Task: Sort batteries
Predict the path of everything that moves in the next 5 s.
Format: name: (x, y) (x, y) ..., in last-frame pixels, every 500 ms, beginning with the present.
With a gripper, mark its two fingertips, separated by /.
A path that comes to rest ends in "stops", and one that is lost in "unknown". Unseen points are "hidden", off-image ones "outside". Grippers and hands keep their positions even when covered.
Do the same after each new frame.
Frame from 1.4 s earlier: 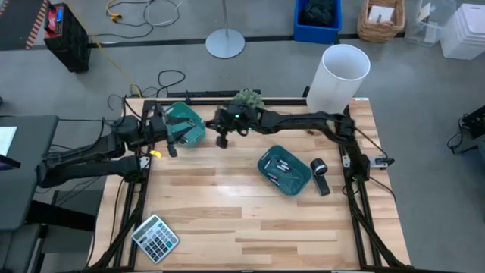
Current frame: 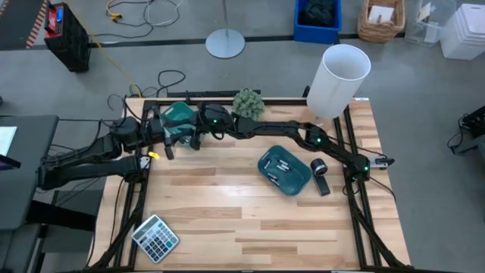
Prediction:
robot's left gripper: (187, 122)/(190, 130) (184, 124)/(186, 131) (193, 128)/(195, 135) (196, 134)/(198, 141) (190, 136)/(192, 143) (185, 139)/(187, 145) (185, 140)/(187, 147) (189, 145)/(190, 152) stops
robot's right gripper: (178, 128)/(179, 121) (208, 123)/(209, 122) (261, 135)/(261, 135) (289, 145)/(289, 145) (294, 152)/(294, 152) (302, 153)/(302, 153) (304, 156)/(304, 156) stops

